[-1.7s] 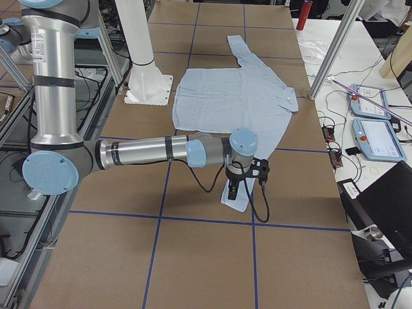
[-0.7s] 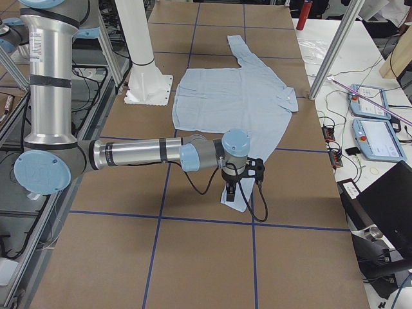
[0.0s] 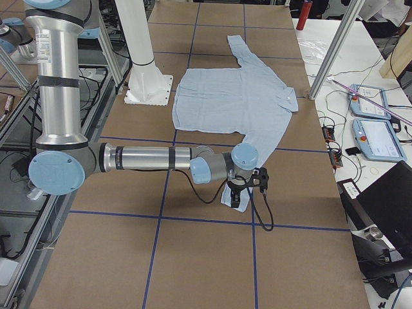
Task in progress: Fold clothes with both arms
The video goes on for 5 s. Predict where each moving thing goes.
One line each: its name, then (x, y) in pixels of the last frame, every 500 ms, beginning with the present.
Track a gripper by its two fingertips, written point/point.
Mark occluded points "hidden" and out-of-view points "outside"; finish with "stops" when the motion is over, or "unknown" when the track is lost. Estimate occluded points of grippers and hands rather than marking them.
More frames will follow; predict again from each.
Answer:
robot's right gripper: (234, 183)/(233, 203) (248, 185)/(250, 204) (248, 192)/(252, 208) (247, 199)/(251, 214) (244, 200)/(247, 214) (244, 205)/(245, 210) (249, 192)/(249, 192) (249, 145)/(249, 145) (257, 99)/(257, 99) (261, 74)/(261, 75) (259, 73)/(259, 74)

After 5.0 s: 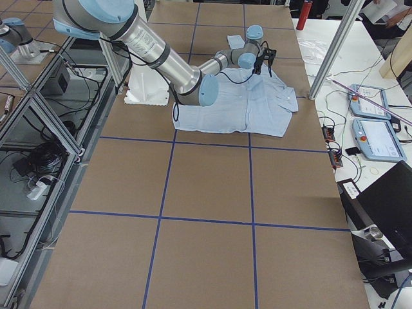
robot's left gripper: outside outside/(235, 4) (235, 13)/(233, 18) (229, 29)/(229, 32) (230, 34)/(230, 38) (230, 35)/(230, 38) (229, 37)/(230, 38) (231, 37)/(231, 37) (240, 43)/(240, 43) (244, 64)/(244, 64) (249, 82)/(249, 82)
robot's right gripper: (259, 73)/(259, 74) (259, 63)/(255, 71) (256, 62)/(250, 74) (254, 70)/(248, 82) (253, 72)/(247, 84) (253, 71)/(247, 84) (253, 71)/(247, 83) (253, 72)/(247, 85) (251, 83)/(245, 97) (255, 100)/(250, 114) (255, 108)/(249, 123)

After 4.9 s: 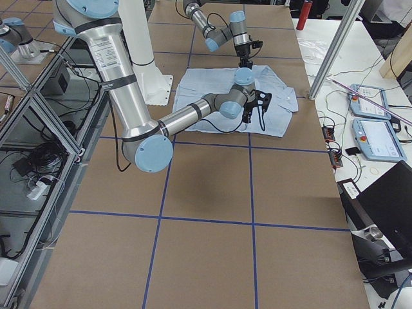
robot's left gripper: (249, 80)/(249, 80) (250, 88)/(250, 88) (247, 91)/(249, 91) (239, 80)/(246, 78) (234, 70)/(240, 67) (234, 68)/(240, 66) (234, 67)/(240, 65) stops
robot's right gripper: (255, 108)/(250, 122) (255, 110)/(249, 124) (252, 114)/(246, 128) (237, 115)/(230, 129) (209, 114)/(201, 126) (188, 118)/(178, 128) (183, 121)/(174, 130) (183, 123)/(174, 131) (182, 124)/(174, 131) (182, 126)/(177, 131) (183, 127)/(183, 128)

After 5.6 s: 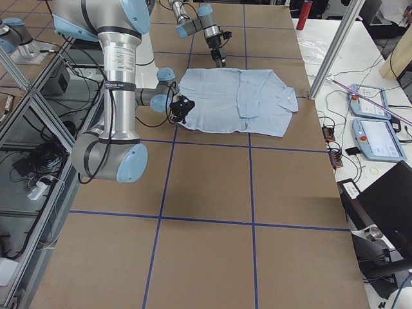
light blue long-sleeved shirt: (235, 102) (235, 102) (235, 102) (235, 102) (235, 101) (235, 101) (236, 100) (240, 100) (243, 100) (249, 100) (254, 100)
robot's left gripper: (217, 68)/(221, 68) (197, 69)/(200, 74) (191, 65)/(194, 70) (186, 68)/(188, 72) (187, 71)/(187, 72) (188, 69)/(188, 69) (185, 61)/(185, 61) (186, 49)/(187, 49) (216, 48)/(216, 48) (239, 50)/(239, 50) (258, 58)/(258, 59)
robot's right gripper: (185, 123)/(185, 123) (185, 122)/(185, 122) (185, 123)/(185, 123) (185, 123)/(185, 123) (185, 123)/(185, 123) (185, 123)/(185, 123) (179, 117)/(179, 117) (182, 108)/(182, 108) (212, 105)/(212, 105) (245, 107)/(245, 107) (265, 115)/(265, 115)

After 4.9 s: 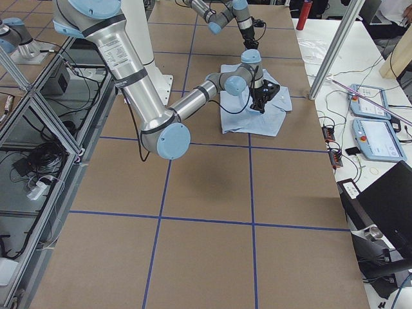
light blue long-sleeved shirt: (254, 100) (255, 101) (256, 101) (257, 102) (257, 102) (257, 102) (257, 102) (257, 102) (257, 102) (246, 103) (236, 105)
robot's left gripper: (254, 56)/(254, 56) (266, 65)/(266, 65) (269, 69)/(269, 69) (269, 69)/(269, 69) (270, 65)/(271, 66) (269, 64)/(271, 64) (269, 63)/(270, 64) (268, 63)/(269, 63) (268, 63)/(269, 63) (267, 63)/(269, 63) (262, 63)/(263, 63)
robot's right gripper: (262, 112)/(262, 112) (272, 125)/(272, 125) (274, 130)/(274, 130) (277, 128)/(275, 129) (278, 121)/(272, 127) (251, 124)/(243, 132) (238, 128)/(229, 136) (235, 129)/(226, 136) (233, 128)/(230, 130) (225, 123)/(225, 123) (184, 108)/(184, 108)

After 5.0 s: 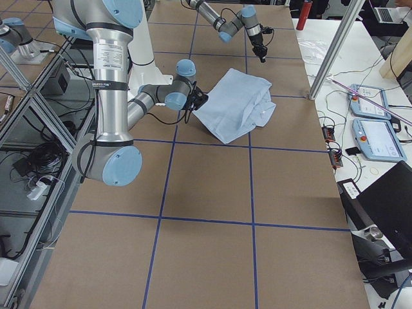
light blue long-sleeved shirt: (235, 105) (223, 107) (210, 110) (203, 111) (205, 111) (207, 109) (218, 102) (231, 96) stops
robot's left gripper: (261, 63)/(262, 63) (250, 63)/(252, 63) (228, 69)/(230, 69) (216, 74)/(220, 75) (214, 76)/(219, 77) (219, 77)/(219, 77) (242, 73)/(242, 73) (272, 70)/(272, 70) (271, 65)/(275, 65) (261, 56)/(265, 56) (260, 54)/(263, 55)
robot's right gripper: (182, 107)/(182, 107) (151, 97)/(148, 99) (173, 93)/(160, 102) (205, 98)/(192, 107) (208, 99)/(195, 108) (208, 100)/(195, 109) (208, 99)/(195, 108) (212, 95)/(199, 104) (213, 92)/(202, 101) (200, 96)/(187, 103) (196, 99)/(183, 104)

